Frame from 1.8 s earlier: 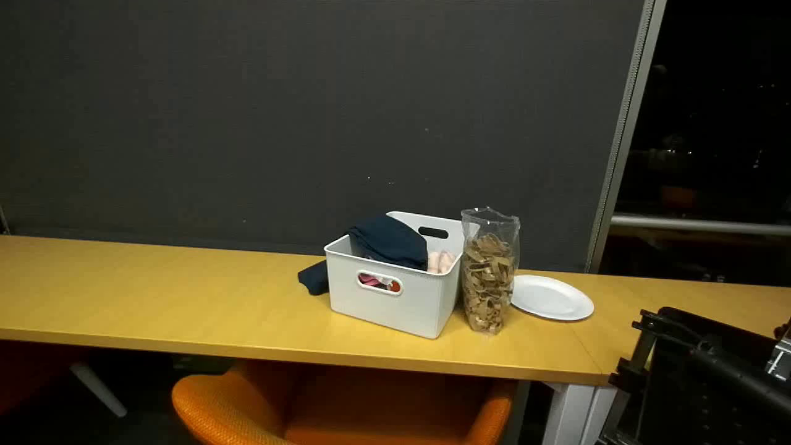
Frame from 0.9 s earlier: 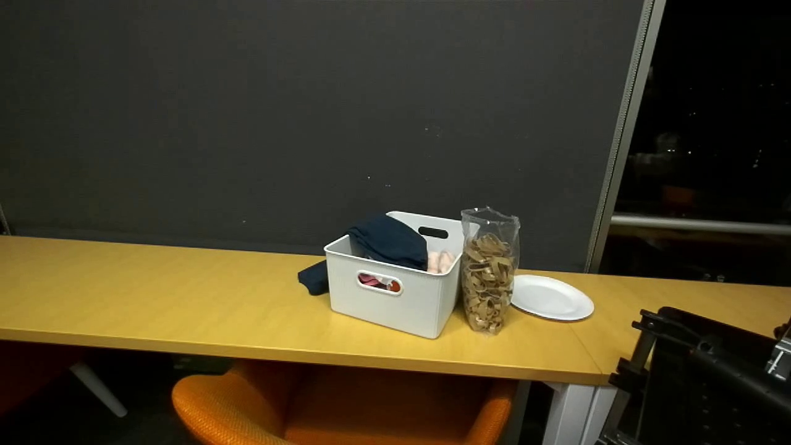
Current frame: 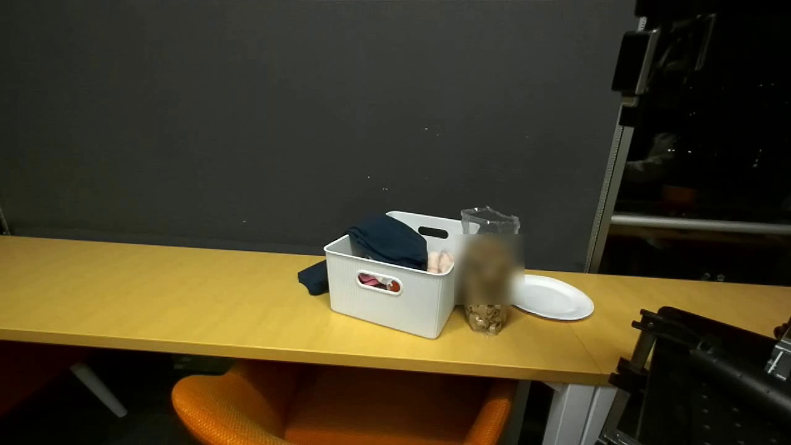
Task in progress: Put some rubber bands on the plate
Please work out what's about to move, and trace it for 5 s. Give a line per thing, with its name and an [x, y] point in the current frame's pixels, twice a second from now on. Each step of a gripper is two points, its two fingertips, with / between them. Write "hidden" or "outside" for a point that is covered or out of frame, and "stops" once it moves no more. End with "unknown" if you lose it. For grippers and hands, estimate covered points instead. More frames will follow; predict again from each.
gripper: [667, 106]/[632, 123] [604, 124]/[572, 131] [563, 176]/[537, 183] [541, 191]/[517, 199] [538, 193]/[515, 202] [525, 195]/[502, 205] [508, 204]/[494, 211] [488, 215]/[487, 216] [490, 232]/[490, 232] [496, 238]/[489, 245] [502, 248]/[489, 260]

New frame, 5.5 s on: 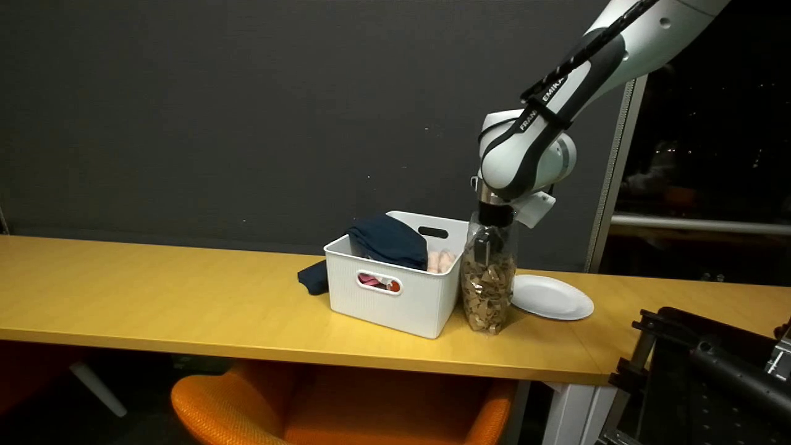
clump of tan rubber bands: [487, 266] [486, 258] [485, 251] [486, 236] [489, 205] [509, 185] [549, 205] [567, 242] [562, 271] [558, 284] [556, 291]
gripper: [496, 262]/[485, 274] [491, 267]/[488, 270] [488, 257]/[485, 259] [487, 231]/[484, 233] [485, 199]/[482, 201] [512, 176]/[509, 178] [560, 196]/[556, 198] [574, 247]/[571, 249] [565, 270]/[561, 273] [563, 278]/[559, 281] [569, 274]/[552, 285]

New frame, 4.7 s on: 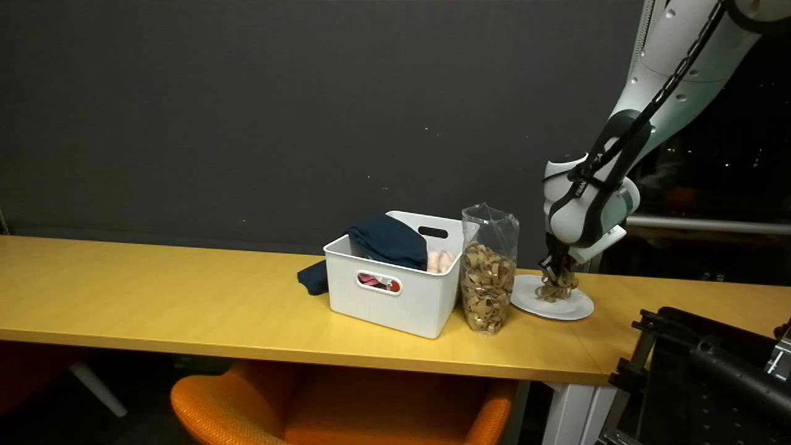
gripper: [566, 278]/[557, 284] [570, 270]/[549, 284] [564, 254]/[539, 268] [550, 194]/[522, 206] [515, 174]/[495, 181] [491, 197]/[488, 199] [498, 219]/[498, 219] [501, 243]/[500, 243] [495, 253]/[490, 256] [497, 259]/[484, 269] [493, 270]/[482, 280]

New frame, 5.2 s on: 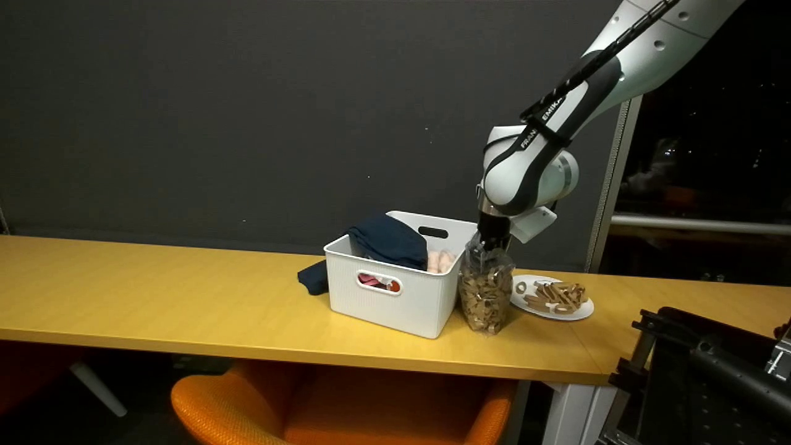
larger clump of tan rubber bands: [486, 278] [486, 276] [488, 260] [489, 239] [491, 205] [513, 181] [563, 200] [579, 238] [563, 267] [549, 289] [550, 292]
gripper: [491, 272]/[481, 280] [485, 272]/[484, 273] [488, 254]/[487, 255] [487, 230]/[486, 231] [490, 200]/[488, 201] [512, 176]/[510, 177] [566, 190]/[564, 192] [584, 233]/[582, 234] [565, 257]/[562, 259] [563, 256]/[549, 265] [564, 236]/[538, 253]

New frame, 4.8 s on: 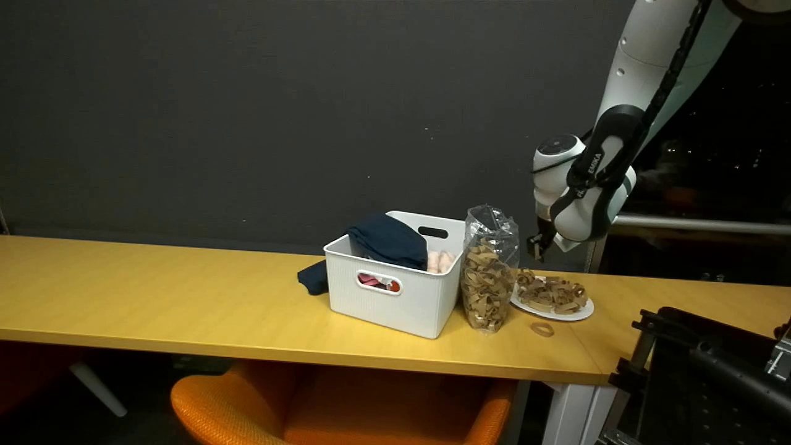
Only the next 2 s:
gripper: [565, 245]/[542, 259] [561, 223]/[534, 239] [558, 191]/[529, 205] [553, 153]/[521, 164] [542, 141]/[509, 151]

